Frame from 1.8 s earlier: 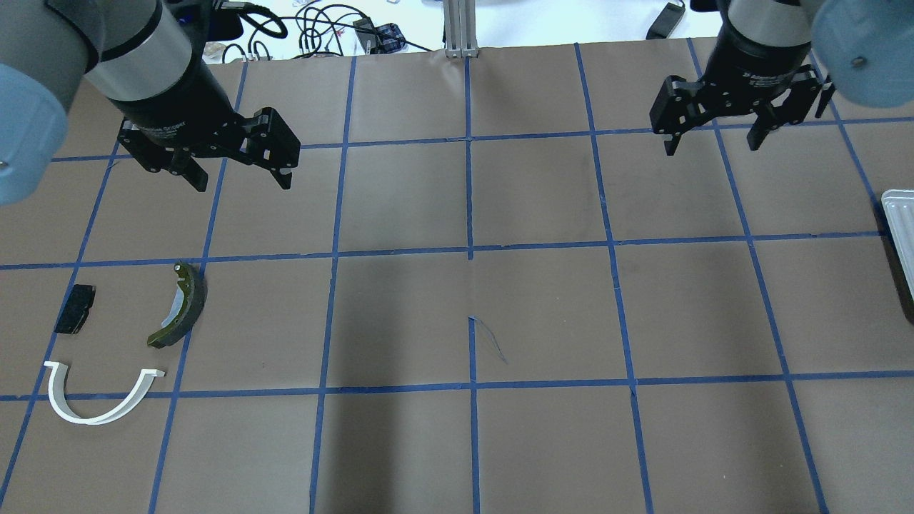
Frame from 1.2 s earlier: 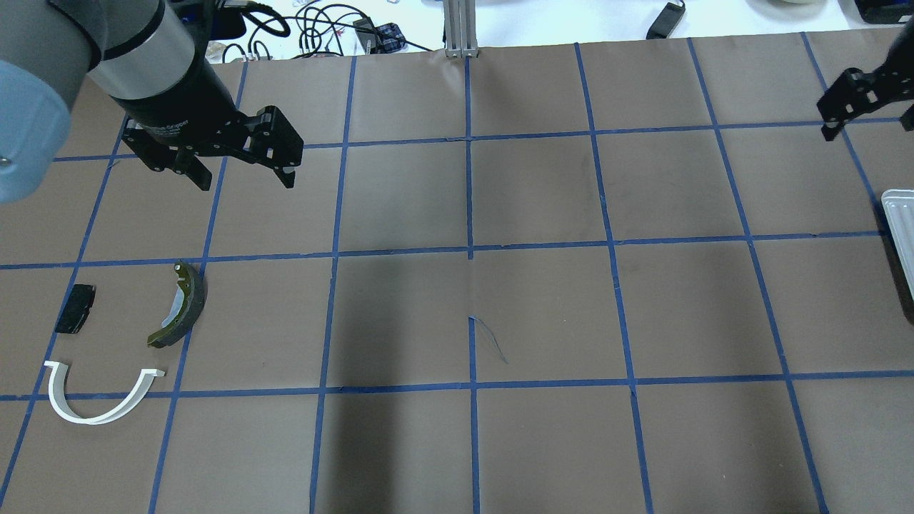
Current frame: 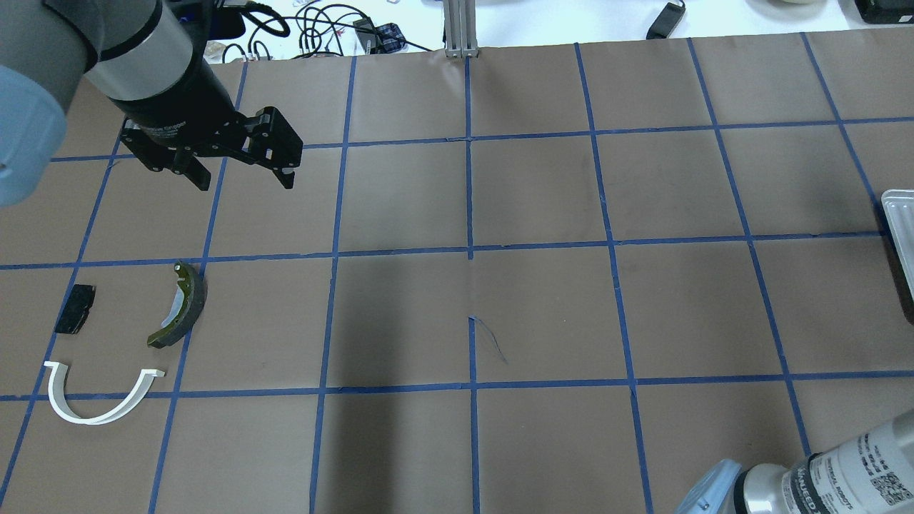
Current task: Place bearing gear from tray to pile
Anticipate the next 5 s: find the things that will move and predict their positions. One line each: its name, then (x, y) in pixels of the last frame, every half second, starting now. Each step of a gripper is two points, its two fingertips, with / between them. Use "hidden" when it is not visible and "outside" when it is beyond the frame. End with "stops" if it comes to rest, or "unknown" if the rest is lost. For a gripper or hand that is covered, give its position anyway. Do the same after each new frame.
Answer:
small black bearing gear: hidden hidden hidden hidden hidden hidden hidden (797, 170) (688, 181) (548, 217) (484, 253)
robot's right gripper: outside outside outside outside outside outside outside (878, 185)/(893, 183) (688, 172)/(702, 169) (540, 221)/(553, 218) (470, 271)/(483, 268)

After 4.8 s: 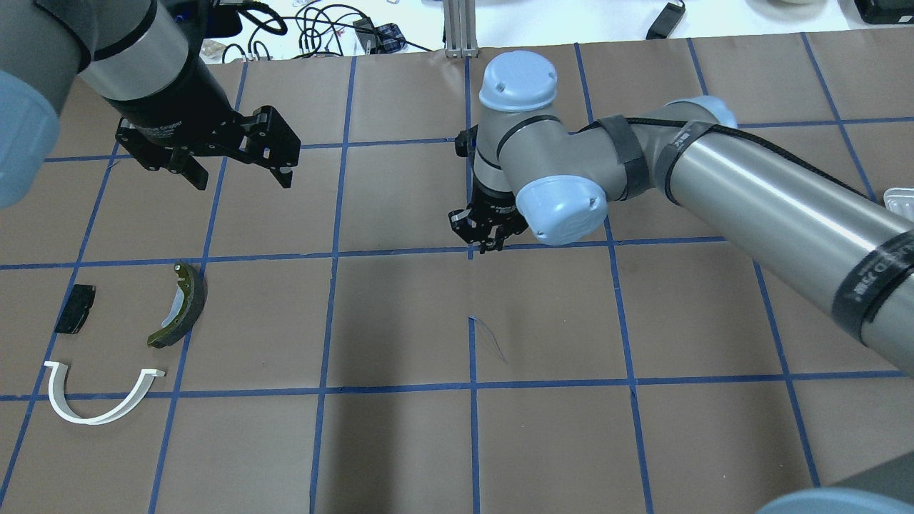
small black bearing gear: (490, 247) (475, 262) (460, 277) (453, 284) (453, 284) (453, 284) (453, 284) (453, 284) (449, 273) (442, 259) (386, 233)
robot's left gripper: (209, 183)/(286, 181) (209, 183)/(286, 181) (212, 184)/(288, 182) (290, 182)/(359, 178) (389, 234)/(449, 233) (422, 265)/(474, 265) (433, 280)/(483, 280) (437, 282)/(480, 281) (451, 283)/(464, 283) (434, 257)/(447, 257) (381, 229)/(395, 228)
robot's right gripper: (490, 252)/(503, 249) (461, 284)/(474, 281) (455, 274)/(500, 265) (573, 216)/(626, 207) (777, 178)/(833, 172) outside outside outside outside outside outside

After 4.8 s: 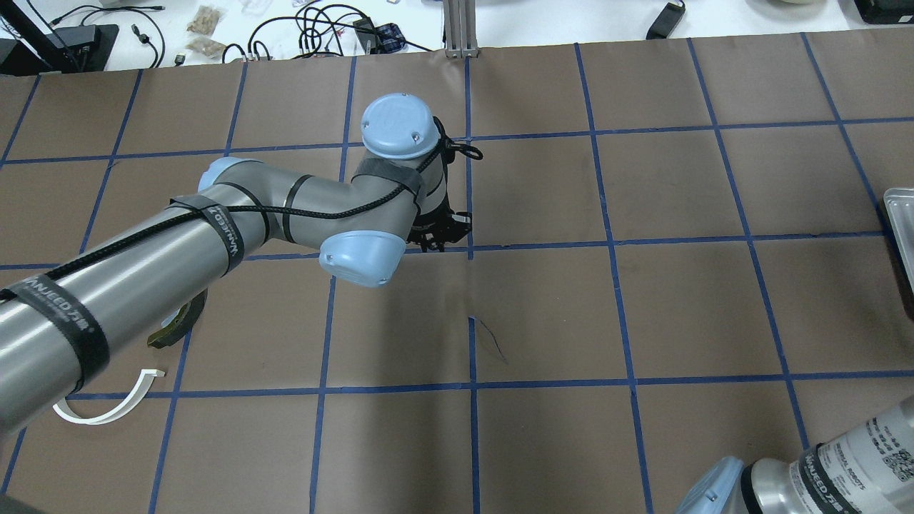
small black bearing gear: (433, 247) (310, 218) (241, 241) (182, 267) (134, 290) (137, 296) (137, 296) (137, 296) hidden hidden hidden
small black bearing gear: hidden hidden hidden hidden (465, 257) (434, 281) stops
robot's left gripper: (412, 236)/(426, 235) (308, 219)/(323, 218) (173, 233)/(187, 234) (126, 273)/(139, 274) (128, 292)/(142, 293) (115, 282)/(161, 286) (182, 248)/(231, 250) (315, 247)/(367, 247) (409, 277)/(459, 270) (415, 283)/(462, 278) (427, 287)/(443, 285)
robot's right gripper: outside outside (800, 164)/(815, 162) (594, 195)/(608, 195) (460, 262)/(473, 263) (432, 280)/(452, 283) (485, 224)/(538, 226) (622, 152)/(686, 151) (623, 135)/(698, 131) (616, 160)/(688, 150) (623, 162)/(695, 148)

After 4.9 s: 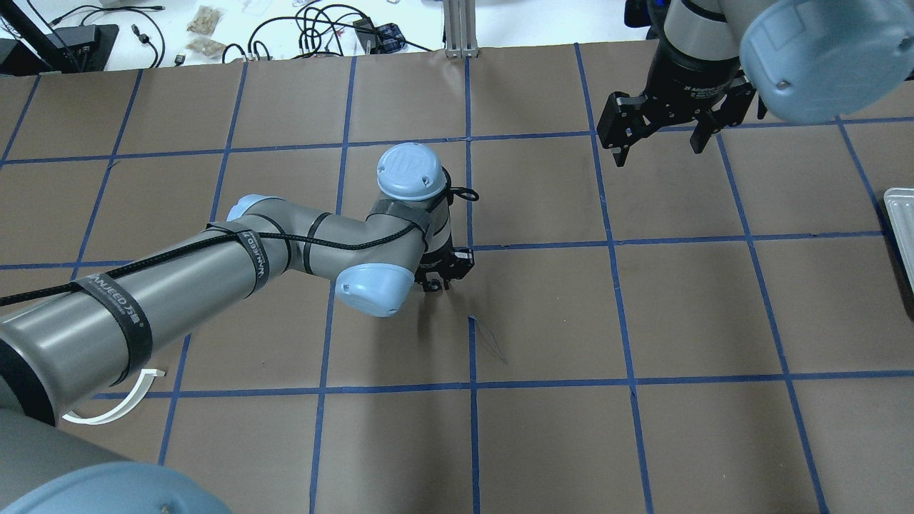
small black bearing gear: (433, 286) (393, 268) (329, 268) (250, 278) (171, 287) (154, 291) stops
robot's left gripper: (425, 287)/(446, 284) (404, 274)/(417, 273) (280, 255)/(294, 255) (152, 277)/(165, 279) (133, 290)/(146, 291) (149, 291)/(161, 293) (147, 288)/(159, 290) (138, 286)/(165, 290) (104, 260)/(152, 268) (121, 211)/(179, 218) (200, 158)/(274, 154)

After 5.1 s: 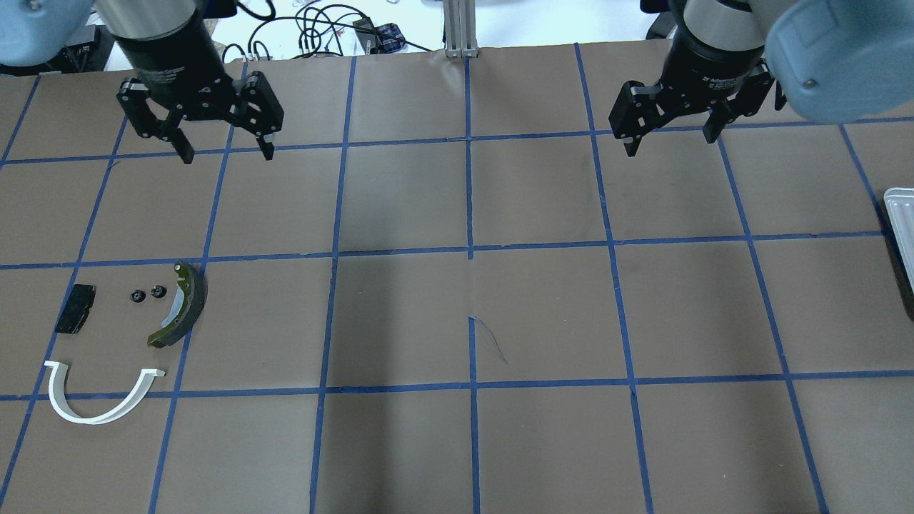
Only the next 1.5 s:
robot's left gripper: (208, 155)/(283, 151) (223, 184)/(300, 182) (224, 175)/(299, 175) (214, 175)/(292, 171)

